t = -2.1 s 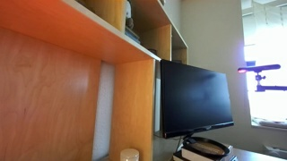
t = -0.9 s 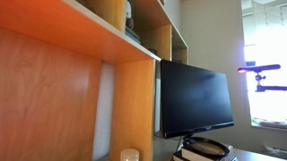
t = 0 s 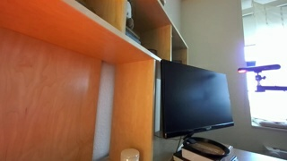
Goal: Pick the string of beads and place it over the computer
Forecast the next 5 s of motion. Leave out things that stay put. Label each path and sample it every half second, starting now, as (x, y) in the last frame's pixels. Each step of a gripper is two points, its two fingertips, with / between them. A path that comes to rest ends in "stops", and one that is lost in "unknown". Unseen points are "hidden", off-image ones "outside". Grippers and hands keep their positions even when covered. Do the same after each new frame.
string of colorful beads: hidden hidden hidden hidden hidden hidden hidden hidden (272, 148) (266, 138) (266, 134)
gripper: outside outside outside outside outside outside outside outside (278, 120)/(273, 116) (268, 99)/(263, 95) (267, 97)/(263, 94)

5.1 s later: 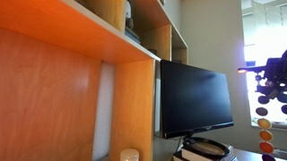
string of colorful beads: (267, 135) (266, 135) (255, 129) (243, 123) (231, 117) (225, 115) (224, 108) (231, 102) (229, 102) (227, 102) (226, 98)
gripper: (268, 98)/(263, 94) (268, 99)/(264, 95) (267, 99)/(263, 95) (249, 82)/(245, 79) (231, 73)/(227, 69) (221, 74)/(217, 71) (219, 60)/(216, 57) (225, 48)/(222, 45) (225, 49)/(222, 46) (225, 49)/(222, 46) (223, 43)/(221, 39)

